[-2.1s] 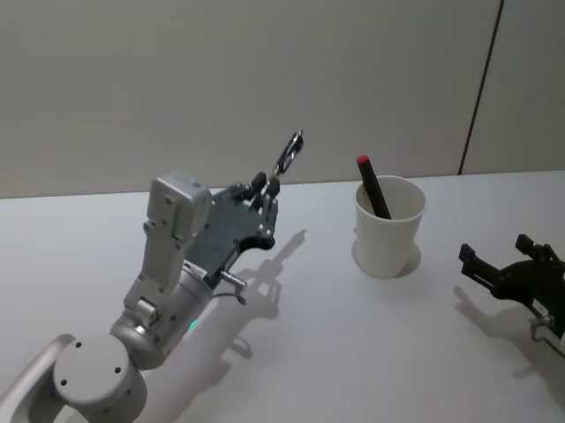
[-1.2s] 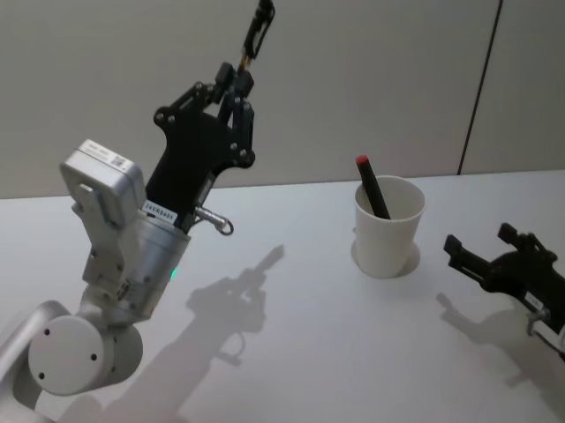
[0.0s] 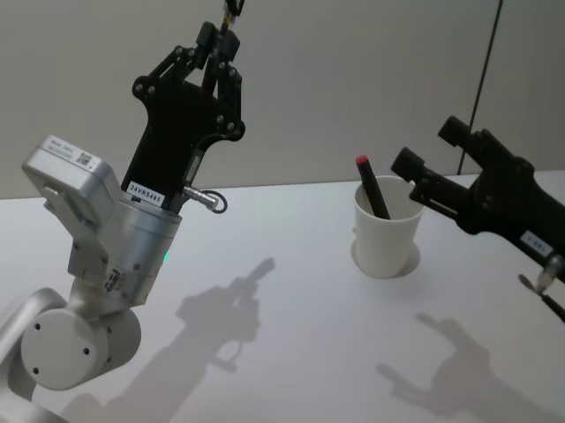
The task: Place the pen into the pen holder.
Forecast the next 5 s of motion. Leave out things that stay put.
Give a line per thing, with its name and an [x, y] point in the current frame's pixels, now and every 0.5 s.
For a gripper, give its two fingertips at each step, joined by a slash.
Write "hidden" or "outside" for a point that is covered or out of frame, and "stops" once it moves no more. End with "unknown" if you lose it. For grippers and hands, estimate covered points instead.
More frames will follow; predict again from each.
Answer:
robot's right gripper: [400, 157]/[446, 124] [408, 107]/[446, 92] [369, 65]/[394, 64] [294, 26]/[313, 36] outside/[252, 3] outside outside outside outside outside outside

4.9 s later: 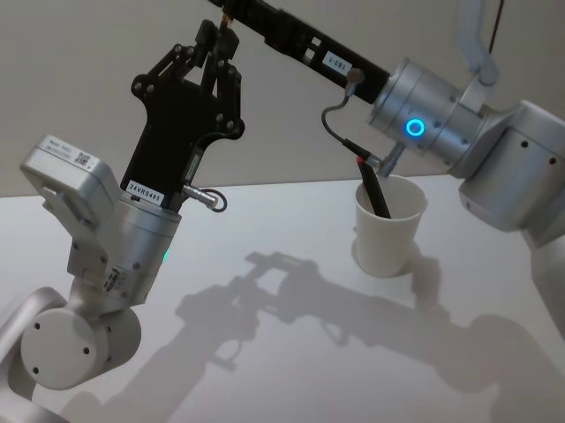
black pen with clip: [224, 24] [224, 24] [224, 24] [229, 14] [254, 7] [308, 2] [416, 3] [475, 71] [449, 95] [424, 118] [403, 155]
robot's left gripper: [215, 30]/[229, 35] [215, 30]/[229, 36] [215, 30]/[229, 36] [201, 19]/[247, 38] [183, 13]/[264, 46] [182, 13]/[265, 47] outside/[231, 29] outside outside outside outside
robot's right gripper: outside outside outside outside outside outside outside [475, 57]/[482, 56] [452, 90]/[459, 88] [420, 97]/[427, 95] [387, 111]/[393, 109]

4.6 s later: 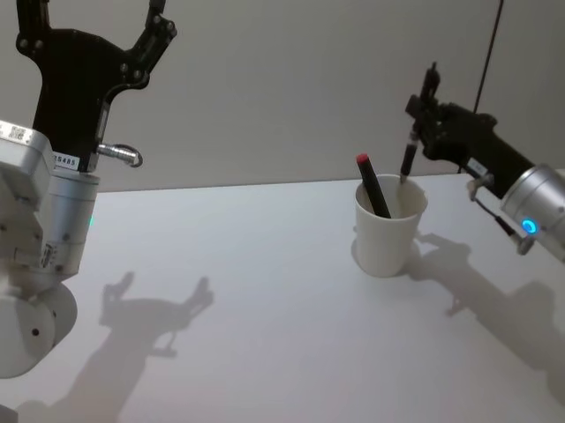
black pen with clip: [418, 123] [399, 163] [379, 204] [373, 212] stops
robot's left gripper: outside outside outside outside outside outside [142, 30]/[221, 60] [199, 96]/[264, 125] [234, 147]/[290, 176] stops
robot's right gripper: [410, 102]/[418, 100] [383, 112]/[391, 110] [360, 118]/[388, 108] [369, 117]/[418, 100] [441, 112]/[497, 98] [461, 120]/[520, 106] [442, 170]/[501, 153] [435, 195]/[495, 176] stops

